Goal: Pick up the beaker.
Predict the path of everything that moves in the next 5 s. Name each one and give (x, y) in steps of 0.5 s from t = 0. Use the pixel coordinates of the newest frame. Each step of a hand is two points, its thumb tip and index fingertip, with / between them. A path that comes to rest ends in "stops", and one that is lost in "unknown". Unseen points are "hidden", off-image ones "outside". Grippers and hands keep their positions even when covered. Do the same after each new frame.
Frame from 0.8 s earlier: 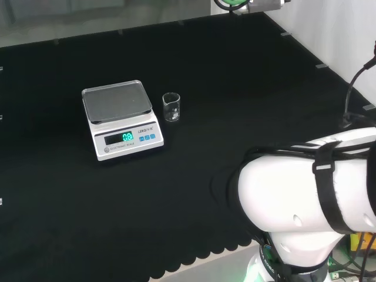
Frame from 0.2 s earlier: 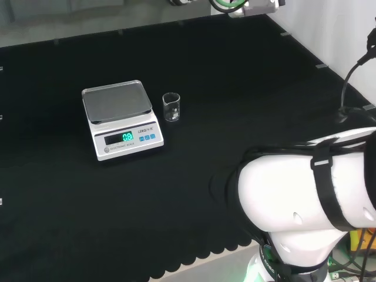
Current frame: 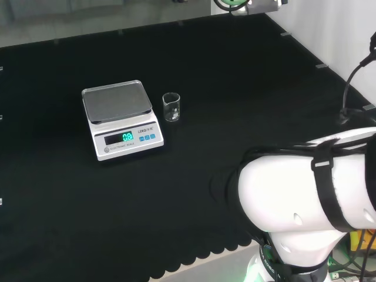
white and black robot hand: outside (179, 5)/(197, 0) (193, 31)/(208, 0) (194, 42)/(205, 10) (192, 53)/(199, 21) (177, 66)/(184, 37) (164, 78)/(171, 52) (163, 89)/(169, 65) (161, 97)/(167, 76) (159, 105)/(165, 85) (160, 113)/(166, 93)

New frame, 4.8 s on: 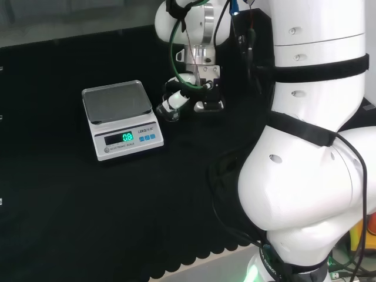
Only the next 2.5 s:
small clear glass beaker: (172, 107) (172, 109) (172, 110) (172, 108) (174, 100) (176, 83)
white and black robot hand: (158, 112)/(164, 92) (164, 115)/(167, 96) (168, 117)/(170, 100) (167, 116)/(169, 98) (169, 106)/(171, 88) (172, 89)/(172, 70)

